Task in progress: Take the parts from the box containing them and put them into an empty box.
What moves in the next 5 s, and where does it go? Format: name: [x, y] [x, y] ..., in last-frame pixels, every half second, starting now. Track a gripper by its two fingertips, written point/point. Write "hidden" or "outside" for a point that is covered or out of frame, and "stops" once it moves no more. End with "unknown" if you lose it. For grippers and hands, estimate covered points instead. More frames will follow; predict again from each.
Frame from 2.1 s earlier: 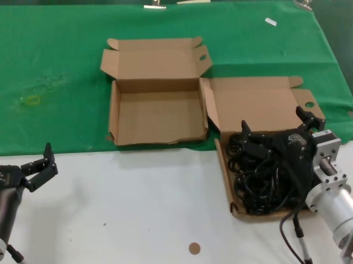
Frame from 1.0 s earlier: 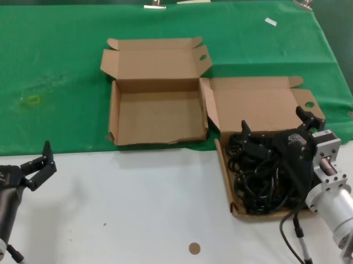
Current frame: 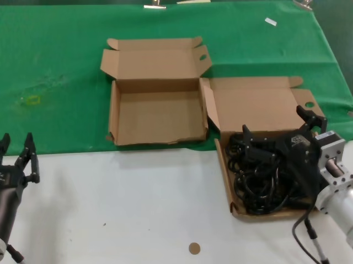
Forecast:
bundled black power cord: [266, 173] [266, 173] [266, 173] [266, 173] [266, 173] [266, 173] [267, 173] [268, 169] [270, 161] [255, 145] [217, 118]
robot's left gripper: [9, 139]/[33, 137] [17, 137]/[25, 136] stops
robot's right gripper: [247, 129]/[298, 110] [248, 146]/[292, 113] [268, 167]/[295, 117] [290, 190]/[295, 134] [297, 187]/[290, 133] [290, 184]/[277, 134] [287, 183]/[276, 141] [281, 175]/[276, 153] [284, 167]/[282, 157] [275, 147]/[273, 138] [233, 121]/[231, 113]

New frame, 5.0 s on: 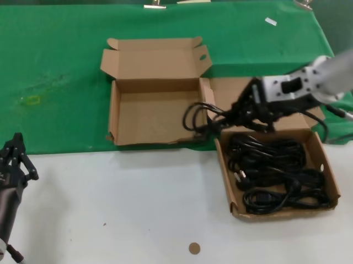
bundled black power cord: [217, 118] [197, 109] [177, 100] [157, 91] [158, 102] stops
robot's left gripper: [19, 137]/[23, 136] [19, 137]/[23, 136] [19, 137]/[23, 136] [19, 137]/[23, 136] [19, 137]/[23, 136] [18, 137]/[25, 136] [8, 139]/[34, 137] outside/[43, 140] outside/[49, 143] stops
robot's right gripper: [233, 121]/[231, 113] [189, 106]/[188, 98] [165, 99]/[163, 91] [166, 90]/[165, 81] [167, 93]/[164, 74] [155, 107]/[156, 72] [147, 118]/[162, 73] [158, 120]/[188, 80] [188, 120]/[230, 91] [232, 124]/[282, 107] [246, 125]/[298, 112]

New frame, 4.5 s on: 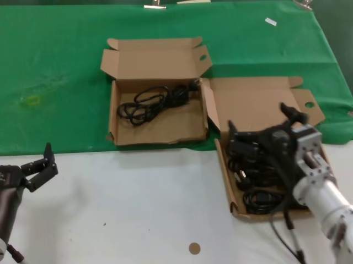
robot's right gripper: [232, 124]/[282, 107] [246, 125]/[298, 112] stops

